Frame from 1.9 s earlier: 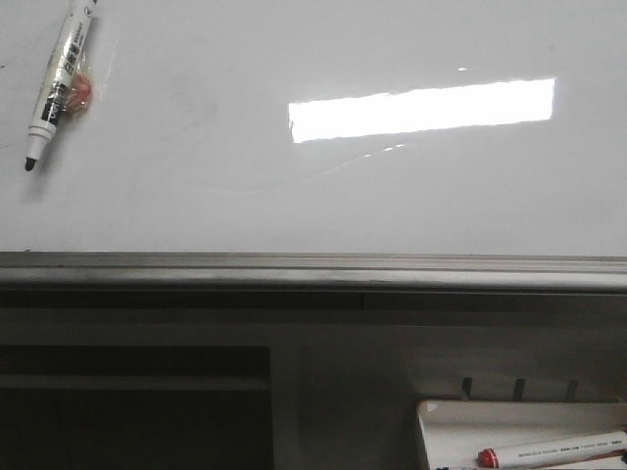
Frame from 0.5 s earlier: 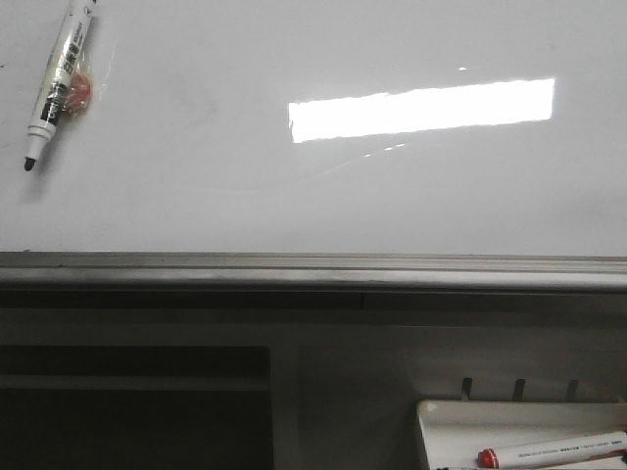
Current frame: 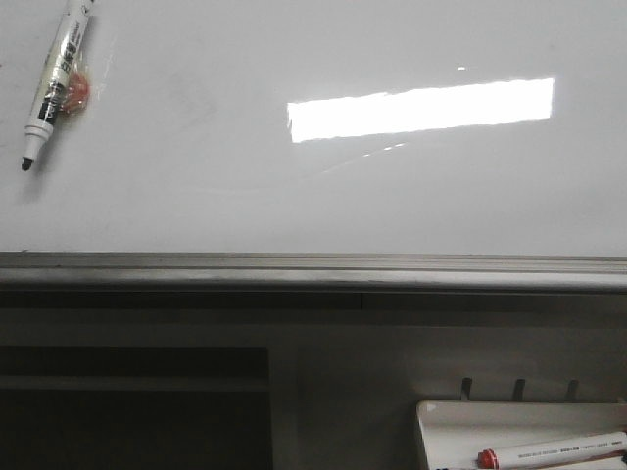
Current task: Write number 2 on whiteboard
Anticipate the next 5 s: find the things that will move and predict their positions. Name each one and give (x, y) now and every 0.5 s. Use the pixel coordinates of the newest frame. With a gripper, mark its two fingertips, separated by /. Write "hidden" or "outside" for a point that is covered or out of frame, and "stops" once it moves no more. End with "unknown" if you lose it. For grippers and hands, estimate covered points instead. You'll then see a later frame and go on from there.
black whiteboard marker with taped red magnet: (63, 75) (63, 75) (63, 75) (63, 75) (63, 75) (74, 83) (150, 91) (274, 111) (304, 133) (298, 134) (273, 107)
left gripper: outside outside outside outside (93, 123)/(27, 67) (84, 134)/(45, 98) (127, 154)/(106, 124) (215, 186)/(202, 140) (238, 203)/(229, 150) stops
right gripper: outside outside outside outside outside outside outside outside (352, 84)/(379, 93) (332, 105)/(357, 110) (293, 92)/(319, 94)

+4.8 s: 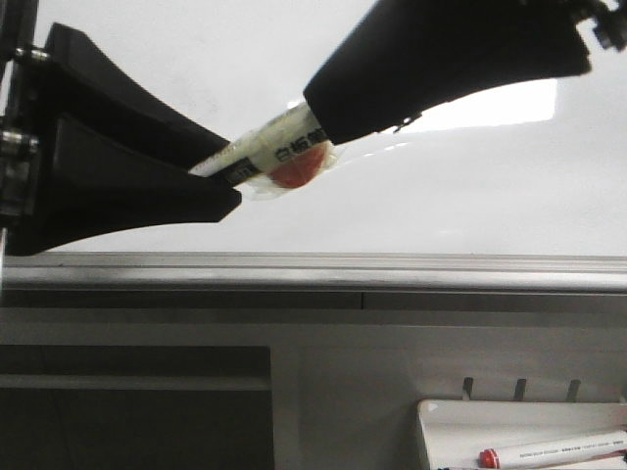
black whiteboard marker with taped red magnet: (295, 134) (241, 67) (218, 36) (266, 39) (326, 42) (351, 93) (375, 145) (212, 100) (155, 83) (135, 74) (125, 70)
left gripper: (234, 204)/(224, 149) outside outside outside outside outside outside outside (76, 172)/(60, 103) (96, 162)/(71, 104) (92, 156)/(66, 102)
right gripper: (319, 117)/(343, 119) (253, 53)/(283, 55) (223, 22)/(255, 25) (276, 21)/(303, 26) (342, 21)/(368, 29) (366, 72)/(392, 78) (389, 123)/(416, 127) (223, 76)/(257, 74) (159, 60)/(199, 62) (140, 46)/(186, 53) (130, 38)/(177, 47)

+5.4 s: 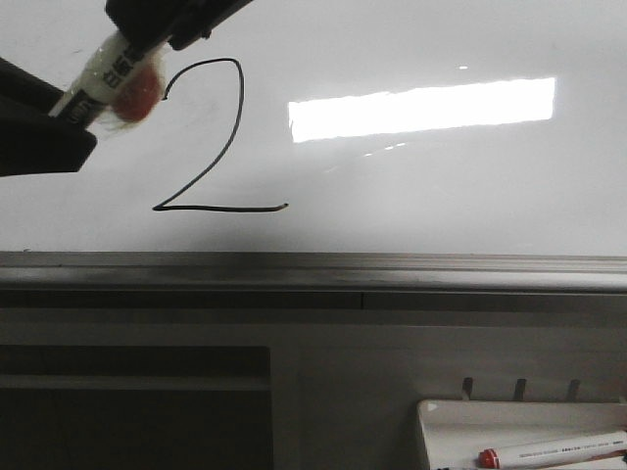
black whiteboard marker with taped red magnet: (119, 65) (25, 66) (17, 127) (14, 117) (24, 106) (44, 101) (60, 110) stops
left gripper: (89, 153)/(63, 102) (30, 155)/(0, 122) (38, 188)/(19, 116) (38, 177)/(21, 107) (47, 167)/(28, 101) (64, 159)/(40, 95) (70, 157)/(40, 92) (0, 171)/(42, 78) outside outside outside

